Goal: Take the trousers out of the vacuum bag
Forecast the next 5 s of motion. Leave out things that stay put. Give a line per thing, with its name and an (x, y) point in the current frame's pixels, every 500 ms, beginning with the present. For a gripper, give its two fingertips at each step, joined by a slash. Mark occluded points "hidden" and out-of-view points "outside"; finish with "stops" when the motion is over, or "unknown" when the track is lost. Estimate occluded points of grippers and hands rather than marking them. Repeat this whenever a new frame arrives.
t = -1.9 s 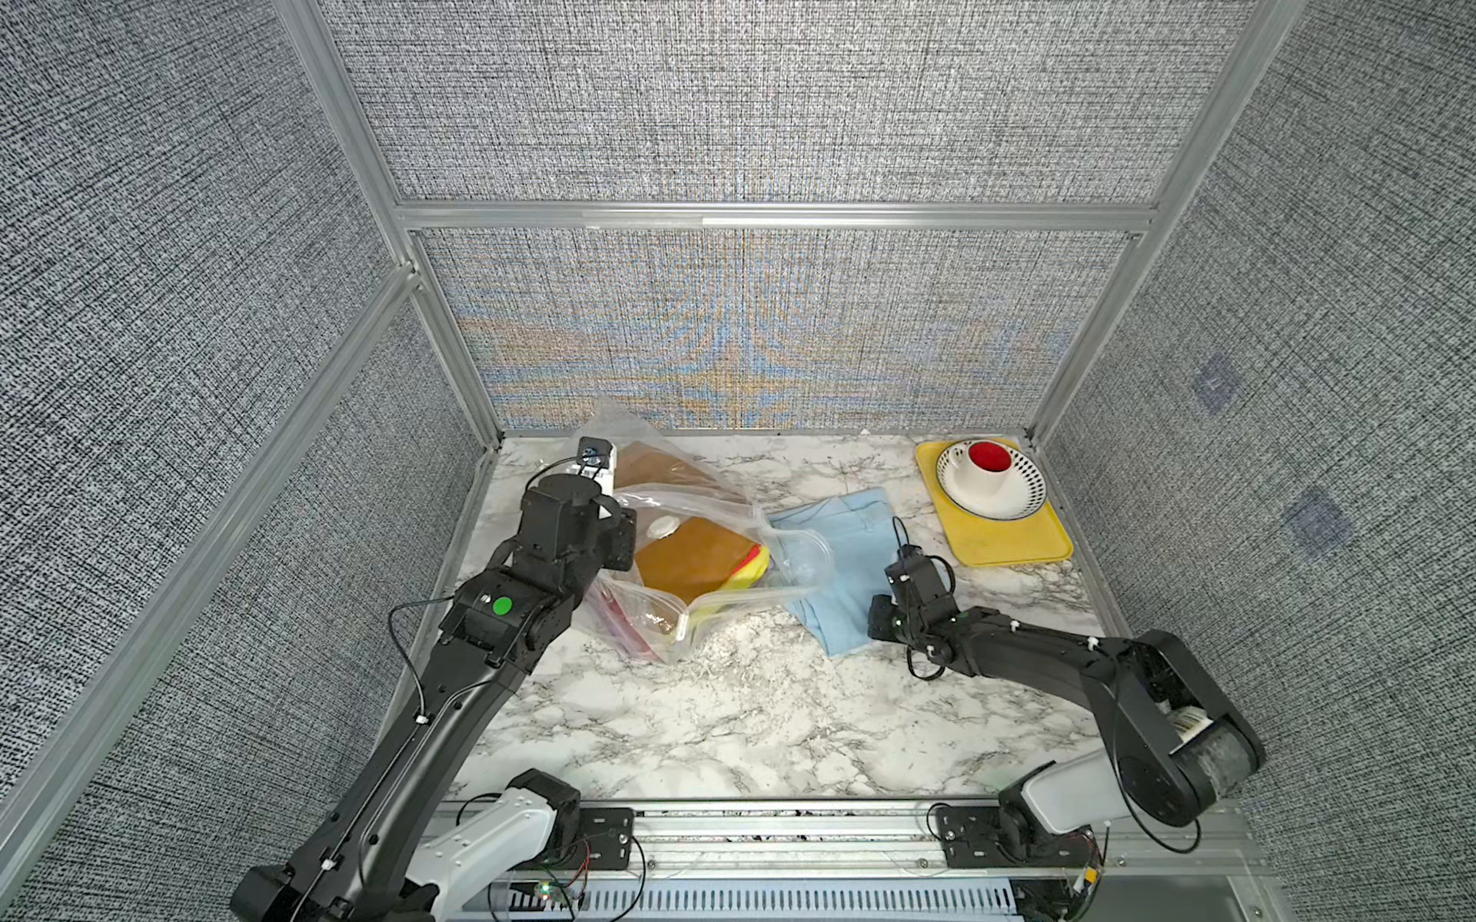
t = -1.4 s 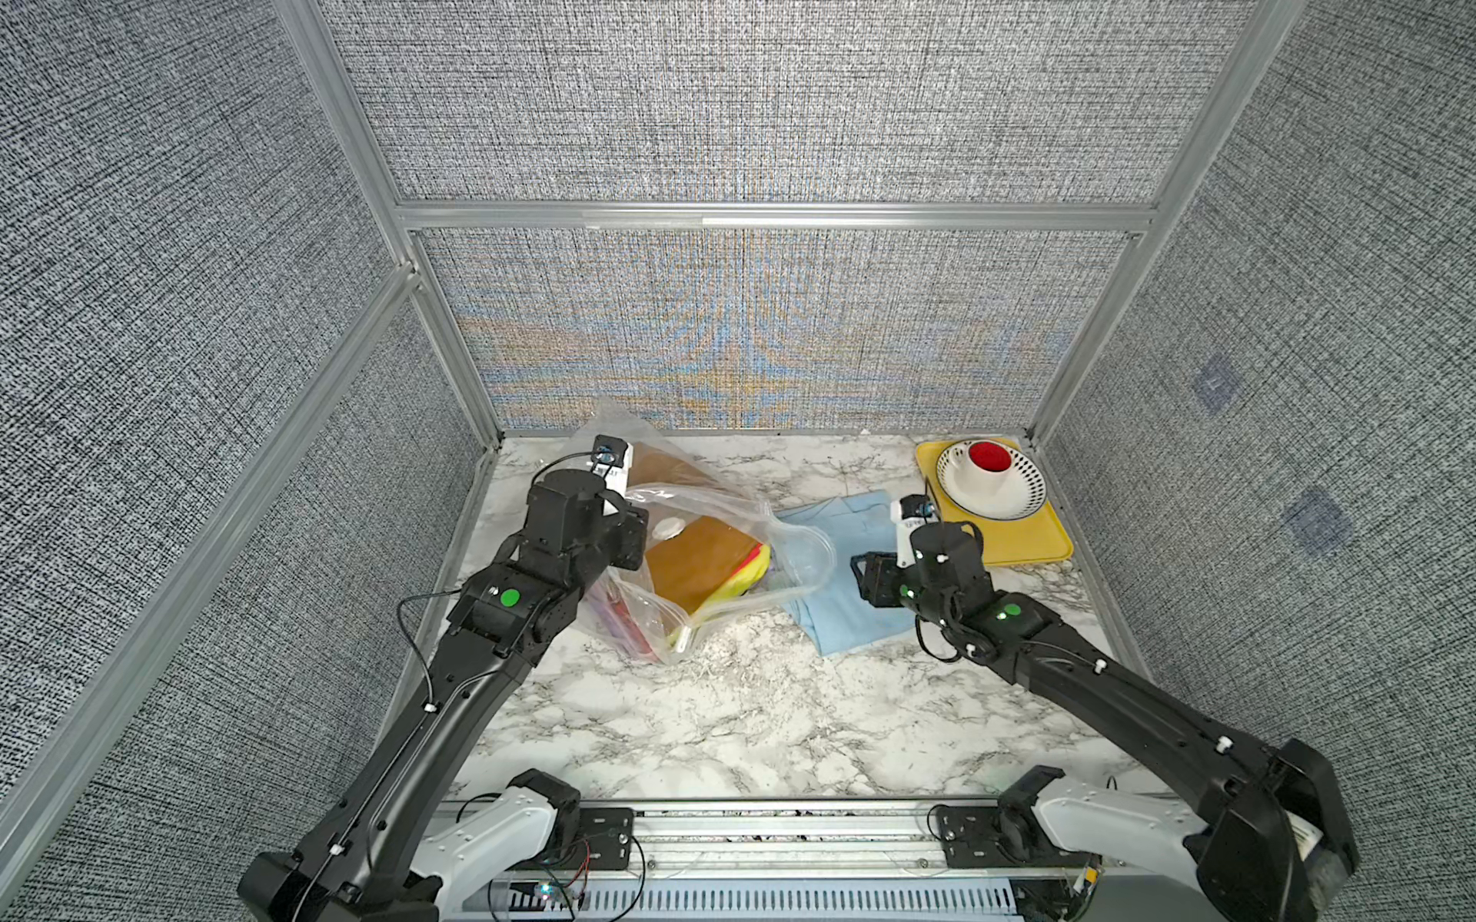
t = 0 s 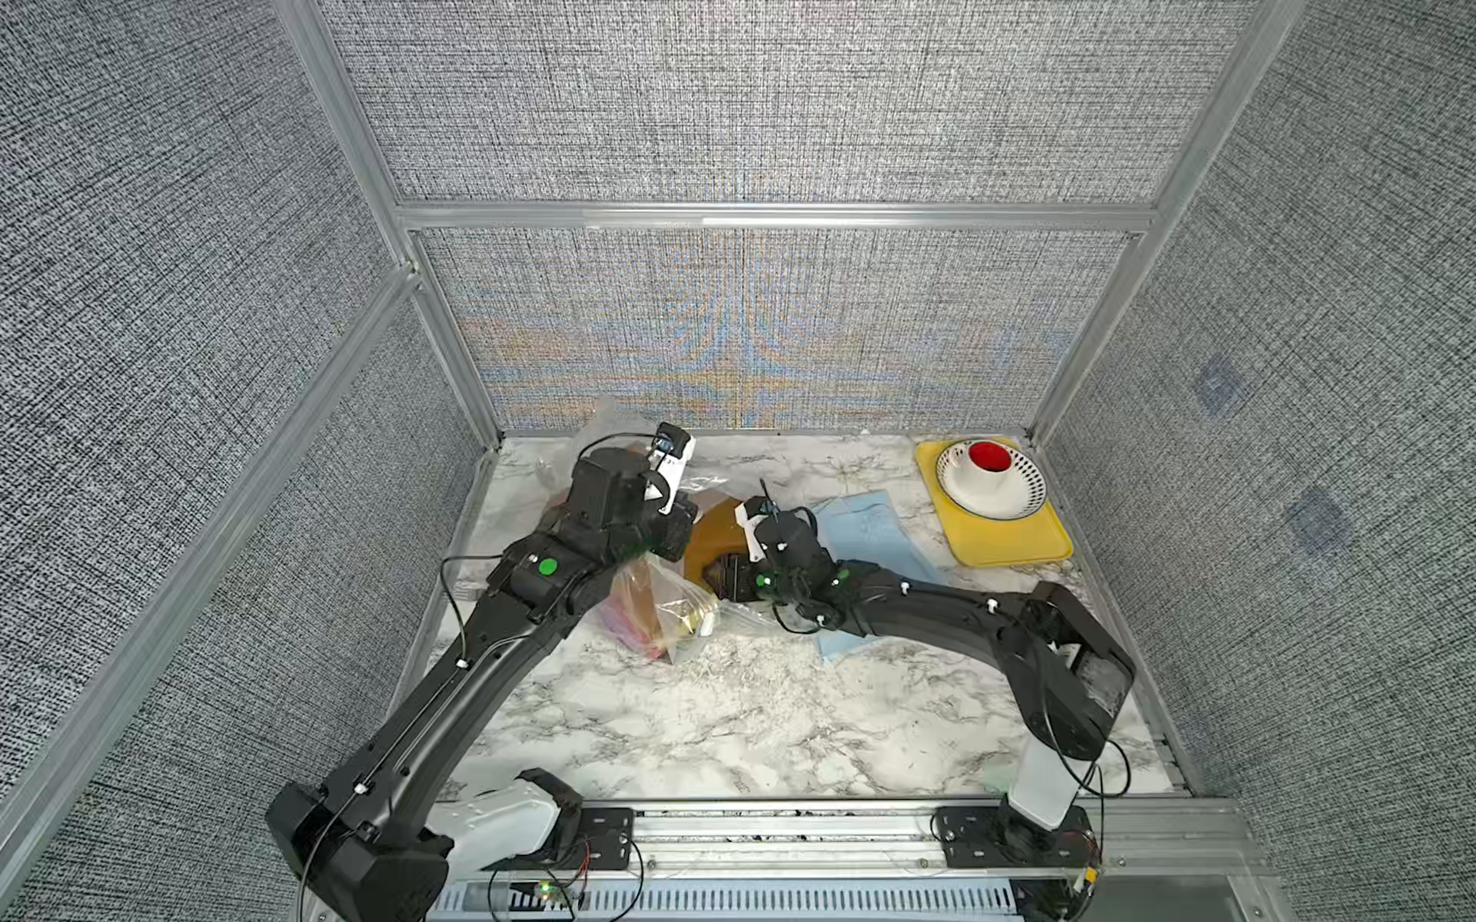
brown folded trousers: (660, 537) (651, 531) (649, 530) (648, 530) (648, 530) (648, 530) (650, 531) (684, 543) (710, 554) stops
robot's right gripper: (703, 572)/(731, 571) (707, 569)/(735, 570) (708, 567)/(728, 567) (700, 565)/(722, 565) (710, 553)/(714, 553) (705, 558)/(720, 557) (708, 563)/(709, 563) (721, 545)/(722, 545) (753, 589)/(755, 589) (732, 600)/(762, 603) (710, 591)/(738, 595)

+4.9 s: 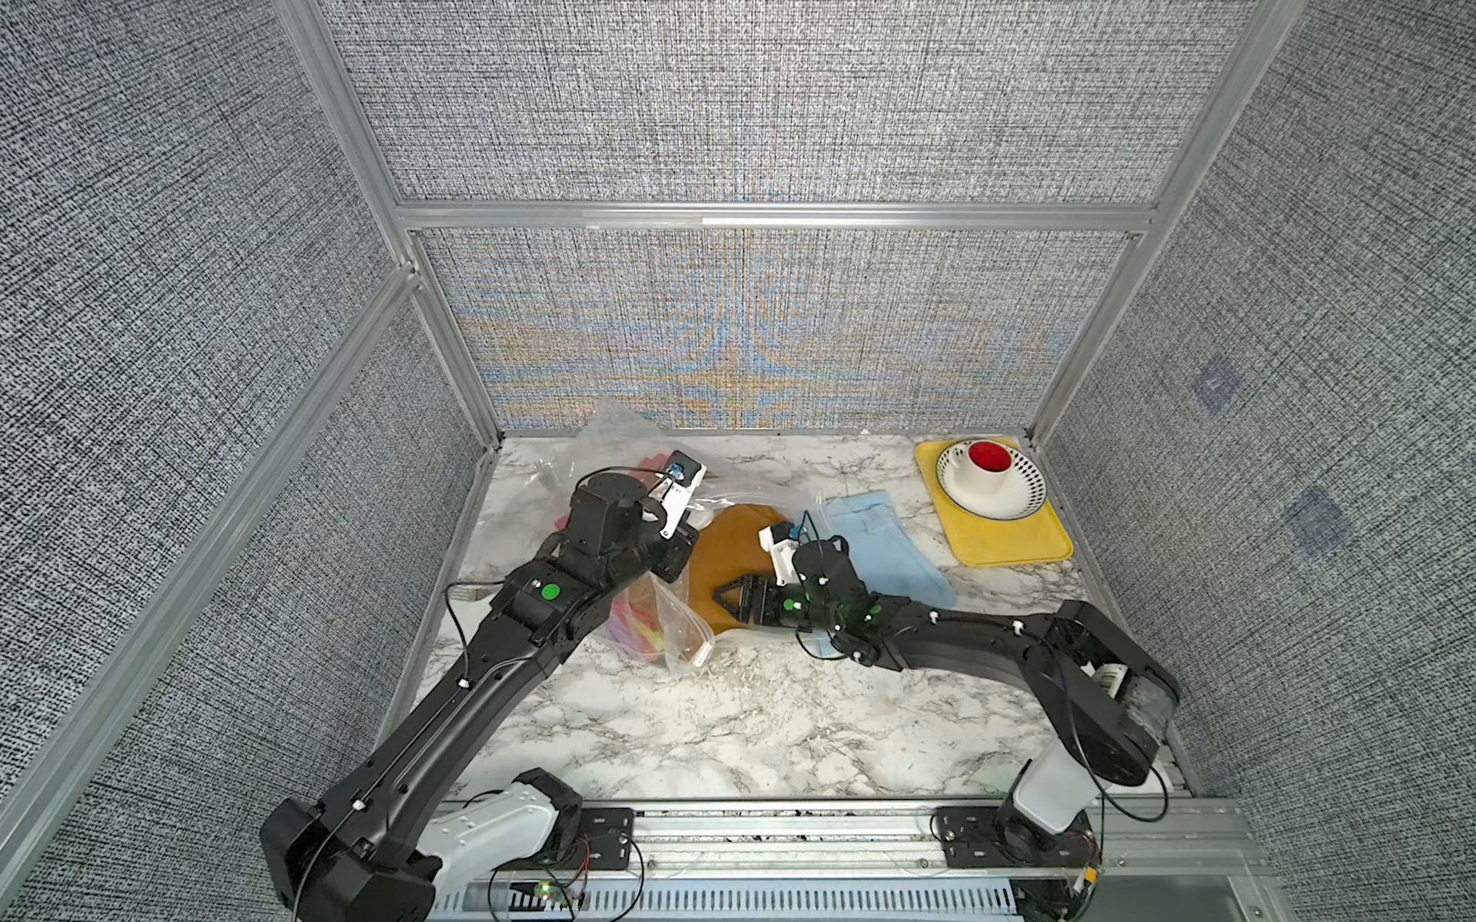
brown folded trousers: (720, 558) (720, 558) (725, 557) (731, 556) (760, 556) (789, 556) (850, 522) (916, 479) (911, 484) (869, 467) (838, 445)
red folded trousers: (643, 537) (643, 537) (643, 537) (643, 537) (645, 538) (647, 539) (655, 538) (667, 537) (677, 538) (670, 539) (664, 539)
robot's left gripper: (687, 511)/(687, 512) (684, 510)/(685, 511) (683, 509)/(684, 509) (682, 506)/(683, 506) (681, 509)/(682, 509) (681, 511)/(682, 511) (674, 520)/(675, 520) (644, 516)/(645, 517) (591, 495)/(593, 495) (557, 497)/(559, 497) (549, 499)/(550, 499)
robot's right gripper: (714, 595)/(742, 598) (713, 591)/(725, 592) (717, 583)/(720, 583) (717, 582)/(721, 580) (738, 577)/(741, 574) (778, 549)/(780, 545) (846, 476)/(850, 473) (917, 432)/(922, 431) (916, 438)/(920, 438) (865, 420)/(869, 420) (838, 409)/(840, 408)

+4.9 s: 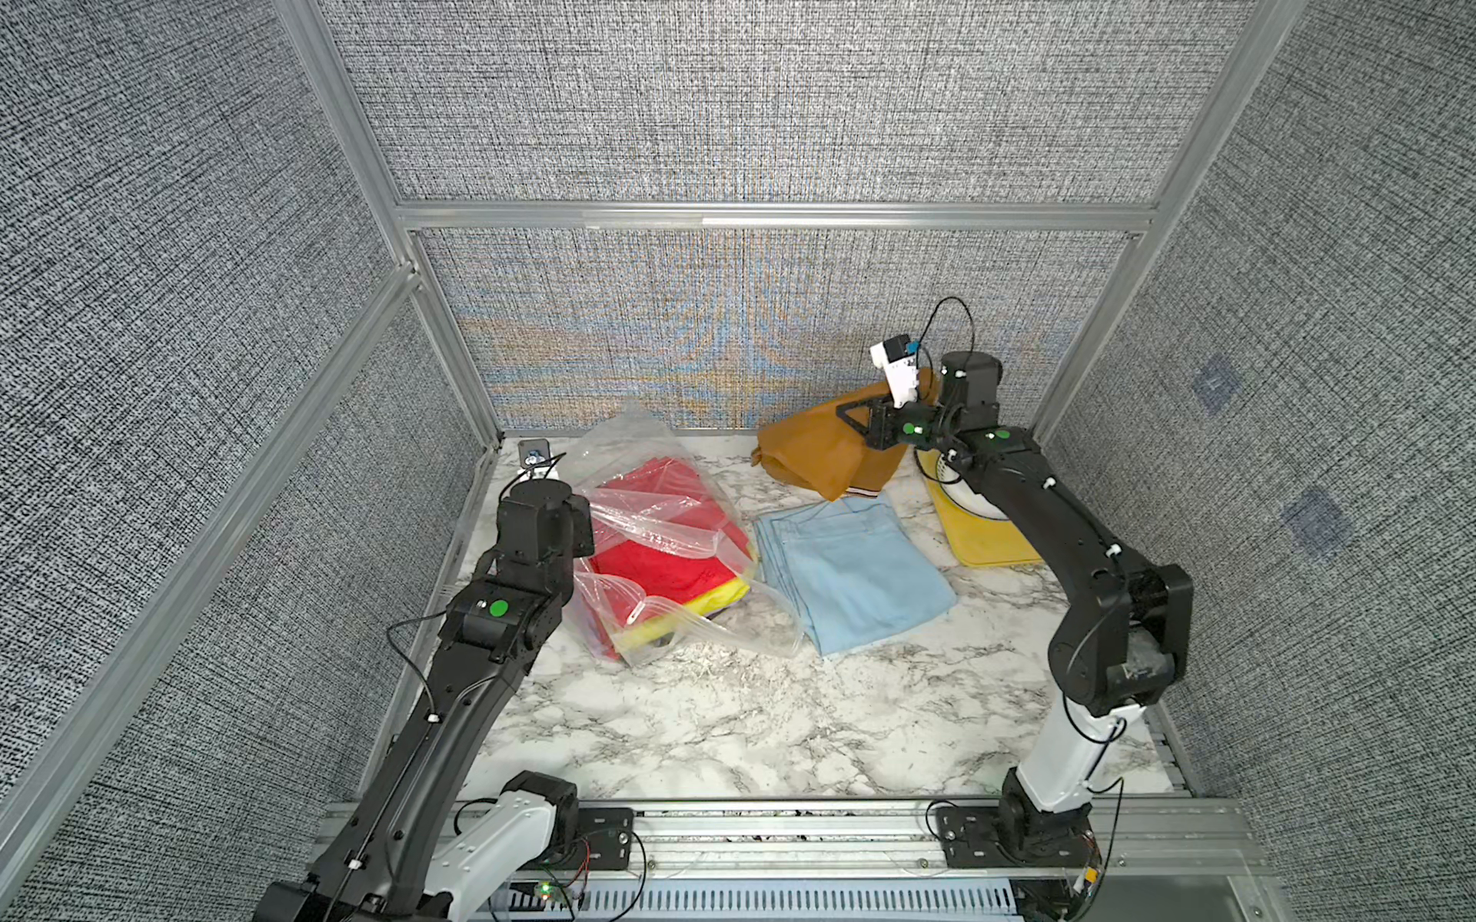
brown folded trousers: (839, 445) (834, 445) (838, 478) (834, 507) (829, 529) (826, 544) (830, 556) (833, 558) (833, 558) (837, 556) (821, 502)
robot's right gripper: (840, 408)/(843, 407) (837, 407)/(839, 406) (847, 455)/(849, 455) (849, 486)/(851, 486) (850, 524)/(853, 526) (841, 553)/(844, 555) (848, 587)/(868, 599) (879, 598)/(906, 621) (893, 575)/(919, 601) (908, 569)/(909, 570) (873, 449)/(874, 449)

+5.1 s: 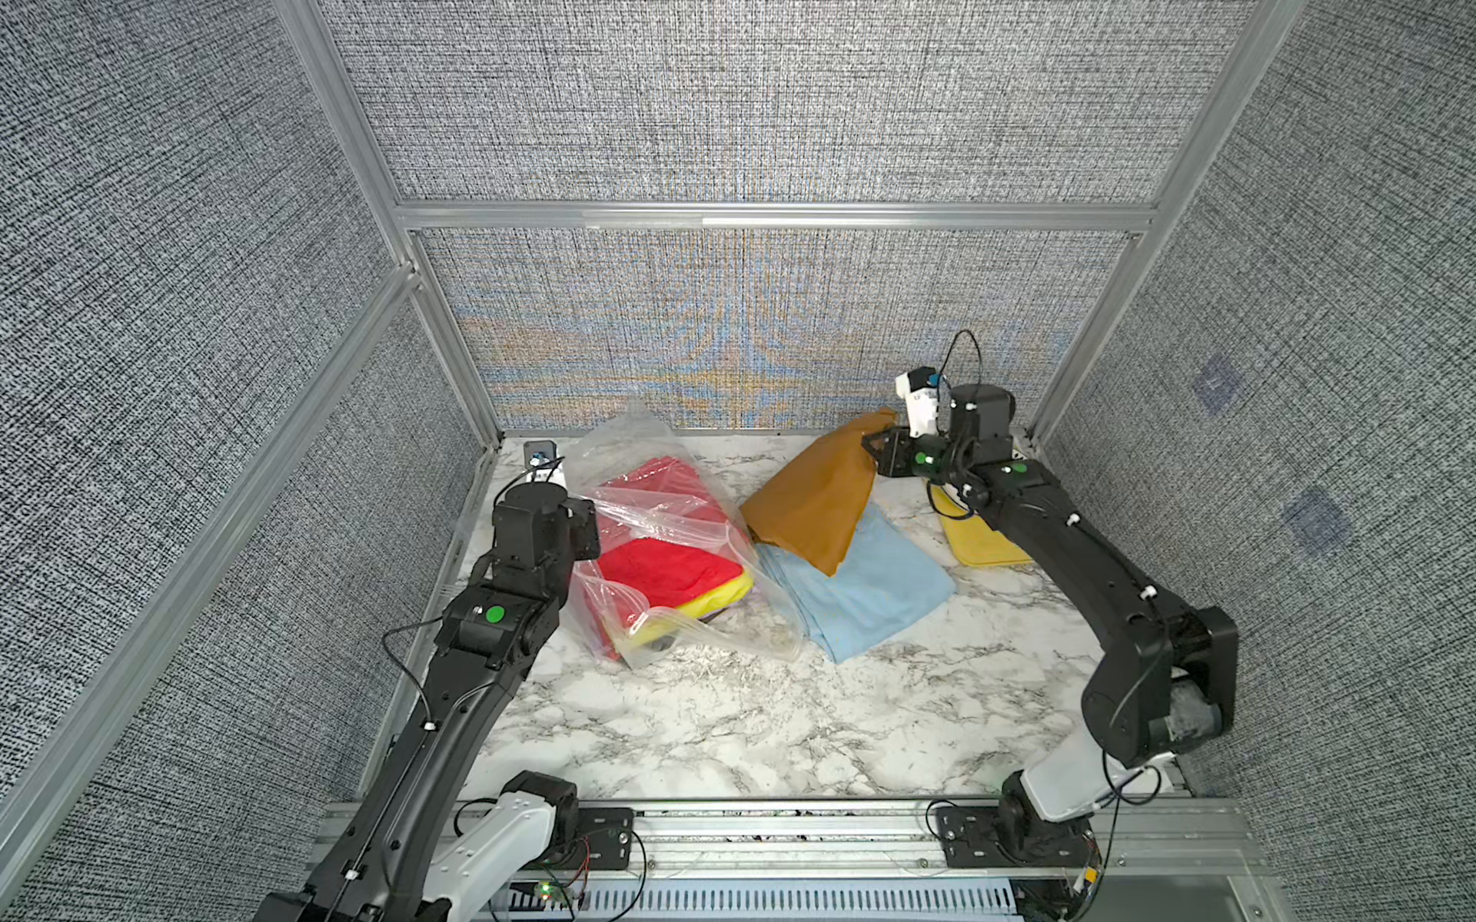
brown folded trousers: (819, 493) (830, 523) (832, 538) (835, 552) stops
robot's left gripper: (562, 499)/(563, 499) (564, 499)/(565, 499) (565, 497)/(566, 497) (565, 497)/(566, 497) (565, 497)/(566, 497) (568, 497)/(569, 497) (596, 495)/(597, 495) (628, 494)/(629, 495) (667, 482)/(668, 483) (688, 479)/(689, 479) (708, 482)/(709, 482)
robot's right gripper: (866, 440)/(867, 440) (878, 478)/(879, 478) (894, 520)/(895, 520) (901, 563)/(903, 563) (916, 598)/(942, 606) (905, 549)/(935, 553) (880, 598)/(907, 602) (835, 557)/(864, 554) (722, 599)/(746, 583) (692, 596)/(718, 589) (701, 577)/(724, 578)

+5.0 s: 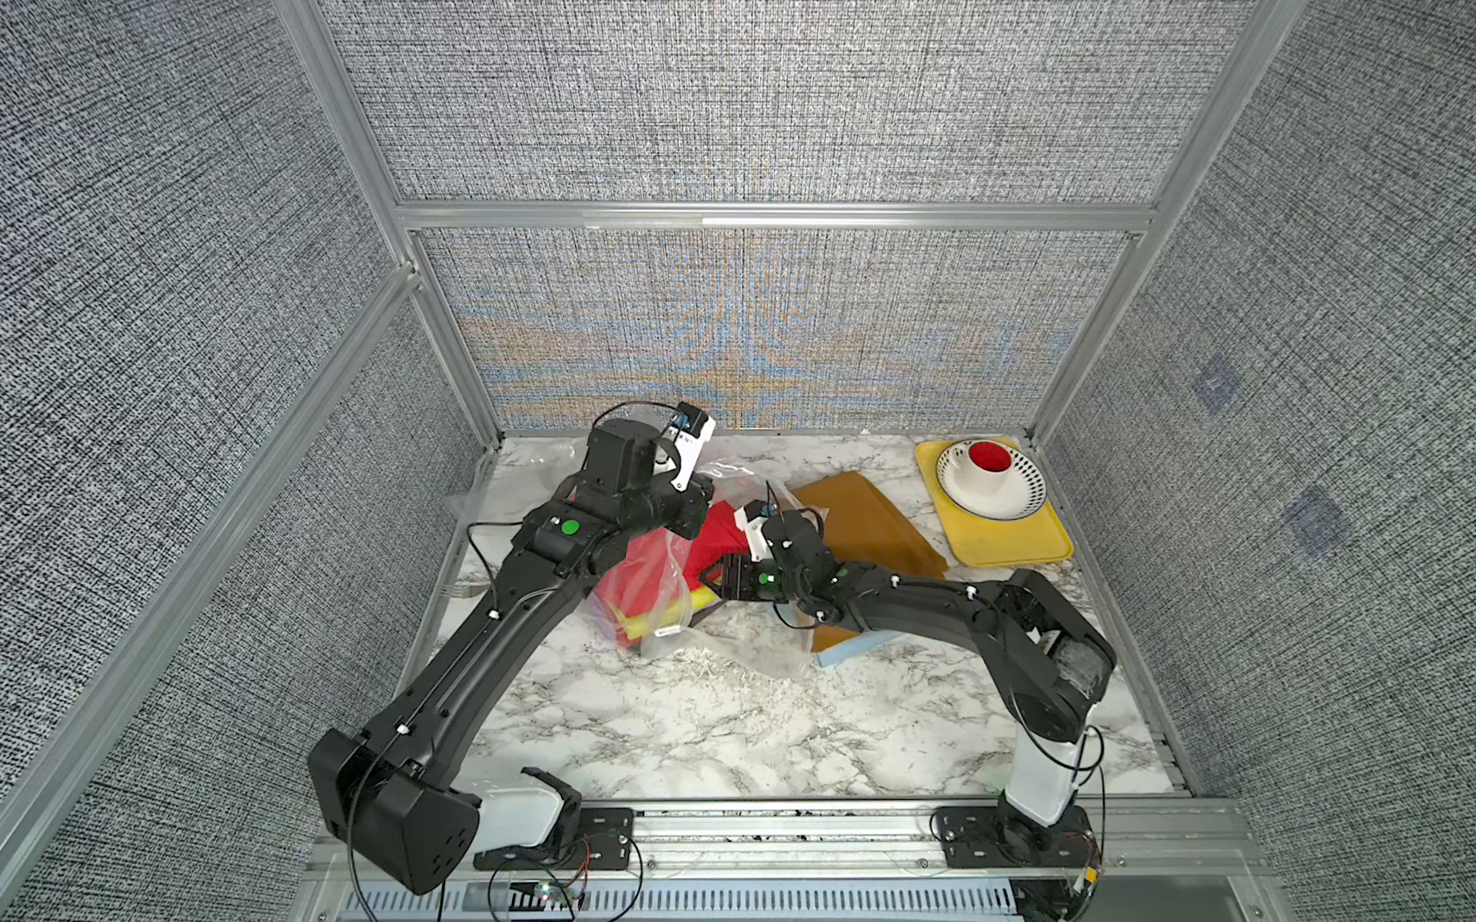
red folded trousers: (660, 549) (658, 547) (657, 546) (656, 546) (673, 550) (706, 567) stops
robot's right gripper: (700, 576)/(723, 578) (689, 569)/(708, 571) (685, 560)/(701, 561) (694, 557)/(696, 557) (720, 554)/(722, 554) (743, 602)/(745, 602) (727, 612)/(762, 615) (701, 612)/(739, 620) (692, 598)/(726, 605) stops

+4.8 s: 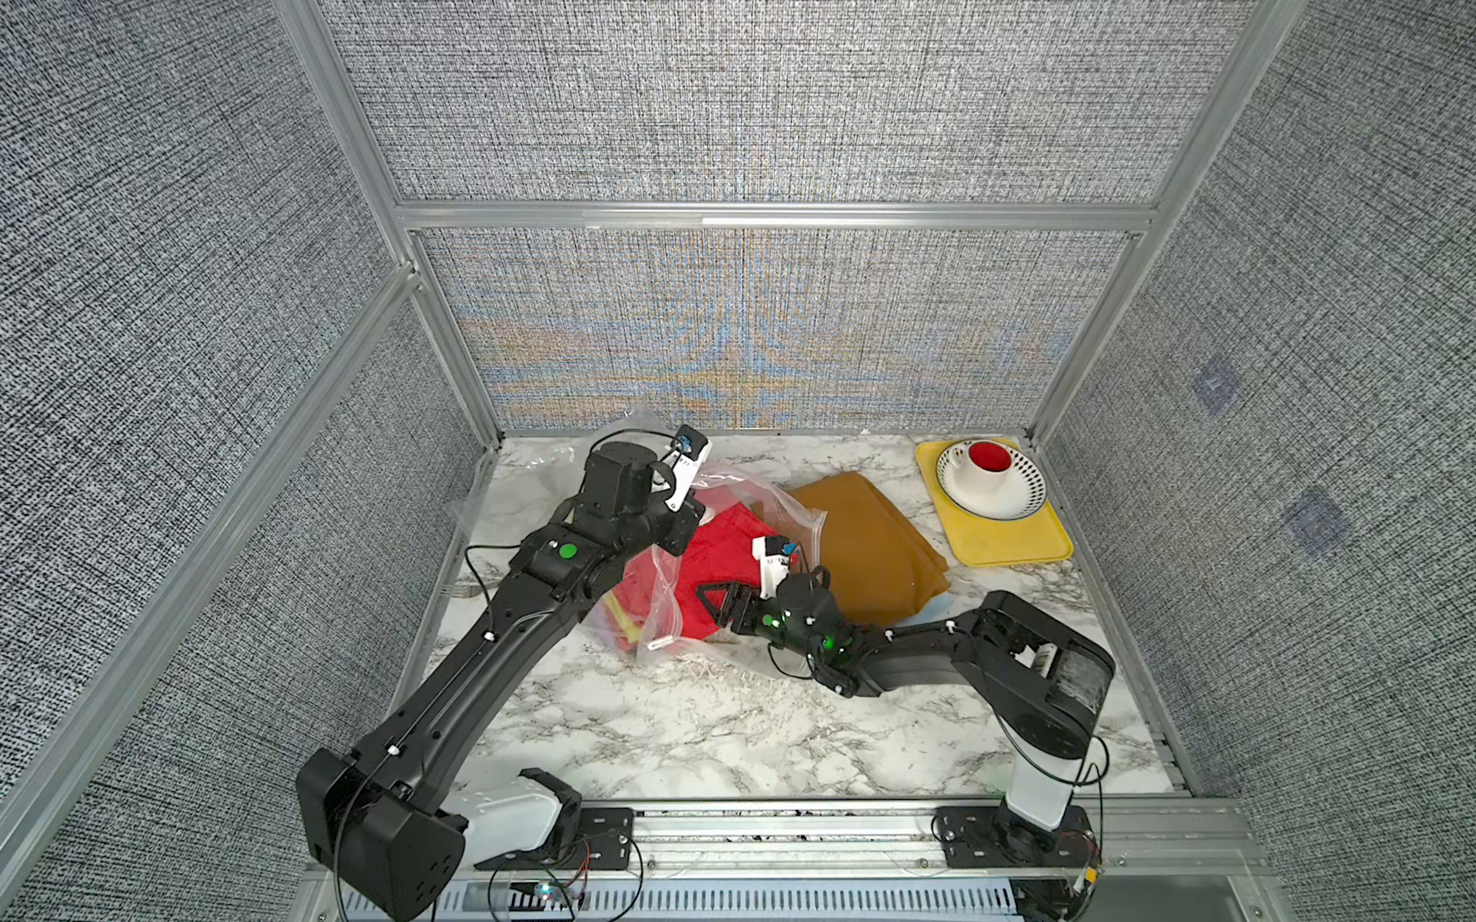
red folded trousers: (708, 567) (708, 567) (713, 567) (747, 581) (798, 579) (876, 503) (881, 463) (841, 449) (815, 439) (809, 463) (816, 497)
robot's left gripper: (691, 492)/(692, 492) (691, 493)/(692, 493) (692, 495)/(693, 496) (697, 494)/(698, 495) (702, 501)/(703, 501) (666, 506)/(667, 506) (632, 486)/(633, 486) (614, 487)/(615, 488) (605, 490)/(606, 490) (595, 495)/(596, 495) (589, 496)/(590, 496)
robot's right gripper: (699, 588)/(724, 592) (709, 585)/(710, 586) (707, 572)/(711, 571) (742, 576)/(746, 573) (807, 559)/(811, 554) (895, 467)/(901, 465) (884, 438)/(890, 438) (835, 413)/(839, 411) (821, 407)/(822, 406) (823, 437)/(825, 436) (839, 476)/(841, 475)

